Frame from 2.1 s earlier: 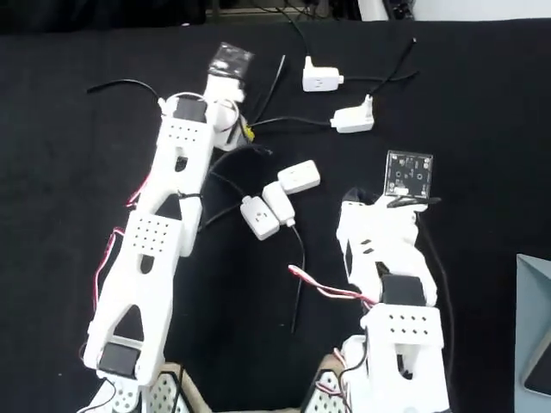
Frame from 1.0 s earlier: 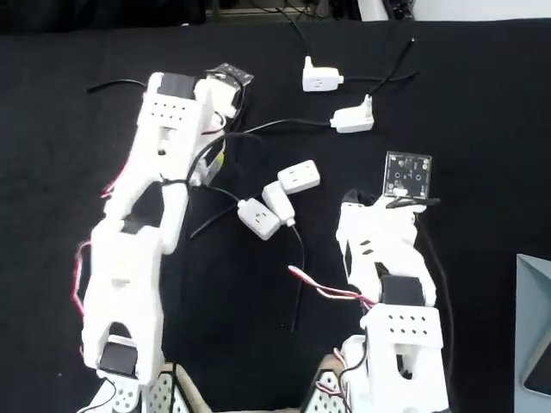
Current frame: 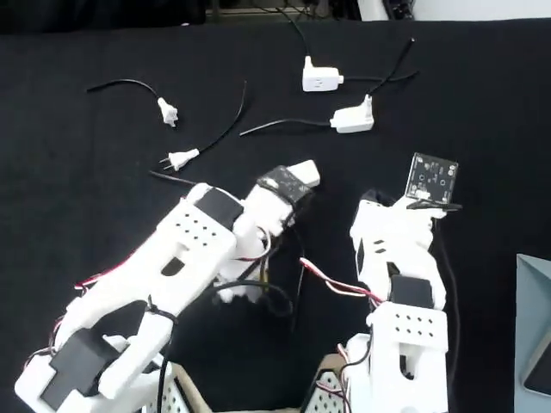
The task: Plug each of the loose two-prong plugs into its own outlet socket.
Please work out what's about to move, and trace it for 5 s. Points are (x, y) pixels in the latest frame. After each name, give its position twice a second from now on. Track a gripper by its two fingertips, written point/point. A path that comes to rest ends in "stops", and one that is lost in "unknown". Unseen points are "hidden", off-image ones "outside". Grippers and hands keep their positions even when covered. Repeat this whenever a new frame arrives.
white two-prong plug with black cord: (182, 158) (182, 158) (182, 158) hidden hidden hidden hidden (245, 288) stops
left gripper: (261, 281)/(239, 274) (216, 197)/(186, 178) (203, 166)/(177, 151) (196, 162)/(180, 151) (192, 150)/(180, 141) (236, 182)/(225, 173) (283, 261)/(270, 250) (264, 233)/(239, 220) (199, 138)/(165, 123) (188, 119)/(160, 112) (174, 110)/(161, 107)

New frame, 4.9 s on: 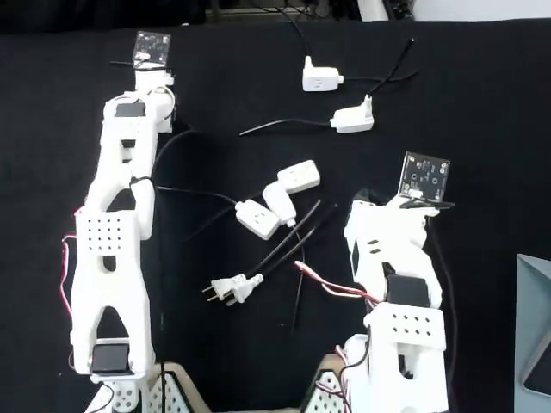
white two-prong plug with curved black cord: (164, 110) hidden hidden hidden (211, 277) (208, 276) (208, 275) (208, 275) (208, 275) (208, 275) (209, 271)
left gripper: (171, 110)/(158, 108) (187, 108)/(173, 103) (225, 125)/(212, 120) (228, 197)/(215, 190) (246, 262)/(214, 249) (196, 250)/(156, 242) (122, 228)/(74, 235) (84, 222)/(35, 246) (78, 223)/(30, 249) stops
right gripper: (362, 190)/(381, 196) (362, 190)/(381, 196) (362, 190)/(381, 196) (362, 190)/(381, 196) (360, 191)/(379, 196) (320, 210)/(341, 205) (259, 238)/(281, 223) (211, 265)/(237, 248) (199, 274)/(226, 259) (199, 277)/(224, 263) (201, 272)/(226, 258)

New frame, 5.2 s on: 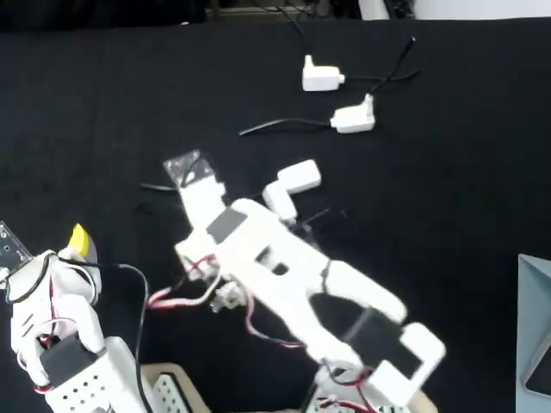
white two-prong plug with curved black cord: (210, 268) (218, 252) (220, 250) (220, 249) (221, 247) (221, 247) (220, 242) (221, 229) (223, 231) (226, 246) (226, 263)
left gripper: (77, 224)/(30, 250) (78, 224)/(30, 250) (78, 224)/(30, 250) (78, 224)/(30, 250) (78, 224)/(30, 250) (78, 224)/(30, 250) (79, 224)/(31, 250) (115, 219)/(67, 239) (166, 211)/(118, 220) (212, 205)/(165, 199) (215, 207)/(169, 201)
right gripper: (202, 268)/(227, 254) (213, 259)/(234, 241) (214, 257)/(234, 240) (214, 255)/(233, 240) (214, 252)/(230, 241) (214, 251)/(228, 241) (213, 247)/(227, 236) (214, 235)/(228, 225) (216, 239)/(231, 228) (220, 254)/(234, 243) (221, 270)/(235, 259)

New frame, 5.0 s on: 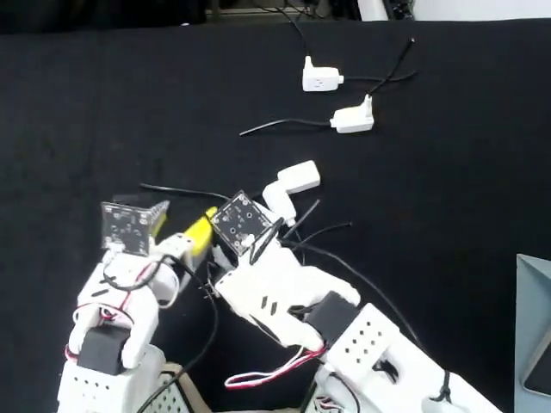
white two-prong plug with black cord: (224, 284) (224, 284) (224, 284) (224, 284) (224, 284) (224, 284) (224, 284) (224, 284) (216, 296) (211, 304) (210, 304)
white two-prong plug with curved black cord: (226, 263) (238, 272) (272, 246) (305, 220) (316, 213) (316, 213) (328, 213) stops
white outlet socket with black cord: (257, 219) (257, 219) (257, 219) (257, 219) (257, 219) (257, 219) (261, 218) (244, 245) (234, 259) (228, 267) (225, 269)
left gripper: (215, 207)/(169, 201) (234, 247)/(190, 222) (228, 234)/(191, 206) (221, 222)/(193, 189) (225, 212)/(215, 183) (261, 229)/(266, 201) (273, 214)/(260, 200) (256, 244)/(232, 236) (250, 274)/(225, 256) (246, 293)/(219, 269) (243, 293)/(217, 270)
right gripper: (221, 270)/(235, 259) (232, 276)/(245, 265) (264, 250)/(279, 241) (297, 223)/(313, 217) (308, 216)/(325, 211) (308, 216)/(325, 211) (320, 215)/(337, 211) stops

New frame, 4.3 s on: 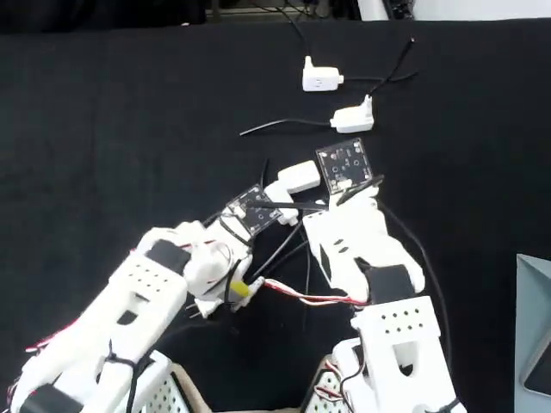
white outlet socket with black cord: (229, 267) (226, 268) (223, 269) (223, 269) (216, 263) (217, 250) (204, 238) (199, 237) (194, 236) (202, 237) (215, 240)
left gripper: (247, 293)/(220, 268) (245, 293)/(218, 270) (242, 293)/(215, 271) (239, 285)/(213, 267) (232, 274)/(206, 257) (231, 267)/(204, 242) (213, 244)/(188, 228) (214, 246)/(188, 227) (215, 247)/(188, 226) (222, 251)/(195, 230) (230, 256)/(204, 235)

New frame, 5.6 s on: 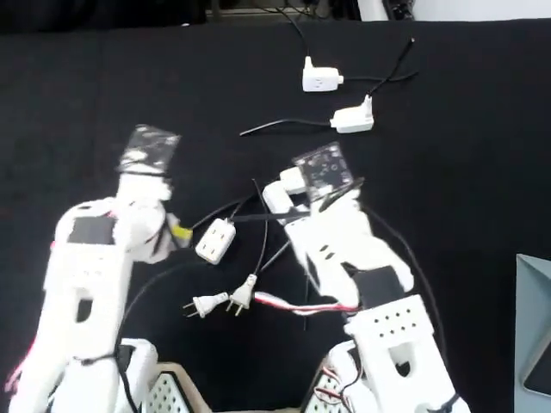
white two-prong plug with curved black cord: (311, 219) (244, 252) (219, 248) (214, 243) (215, 240) (215, 238) (217, 240) (220, 245) (219, 244) stops
left gripper: (192, 234)/(159, 220) (133, 258)/(99, 254) (121, 262)/(90, 262) stops
right gripper: (303, 221)/(319, 215) (238, 257)/(251, 246) (214, 254)/(225, 242) (209, 249)/(220, 237) (210, 247)/(221, 234) (210, 244)/(221, 232) (212, 246)/(223, 234) (214, 251)/(226, 239) (219, 250)/(232, 234) (224, 248)/(239, 229) (229, 246)/(245, 224)

